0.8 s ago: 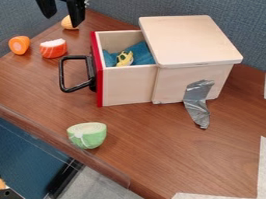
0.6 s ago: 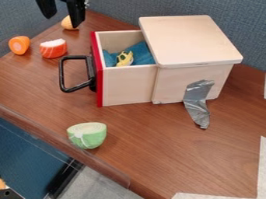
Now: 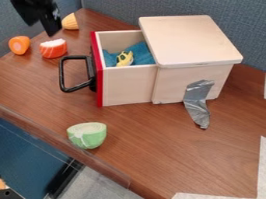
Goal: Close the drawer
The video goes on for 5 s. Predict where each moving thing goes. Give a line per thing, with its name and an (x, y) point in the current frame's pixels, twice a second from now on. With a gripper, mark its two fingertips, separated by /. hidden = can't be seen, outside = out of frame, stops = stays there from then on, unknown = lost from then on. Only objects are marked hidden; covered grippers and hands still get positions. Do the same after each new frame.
red-fronted wooden drawer: (125, 69) (125, 69) (125, 69) (125, 69) (125, 68) (127, 68) (128, 68) (141, 67) (148, 66) (154, 66) (168, 65)
black robot gripper: (54, 34)/(32, 24) (39, 62)/(23, 46) (34, 81)/(22, 61) (43, 85)/(33, 66) (52, 89)/(42, 70) (58, 92)/(48, 73) (64, 96)/(54, 76) (79, 92)/(69, 76) (87, 94)/(77, 79) (94, 96)/(84, 80) (110, 100)/(100, 84)

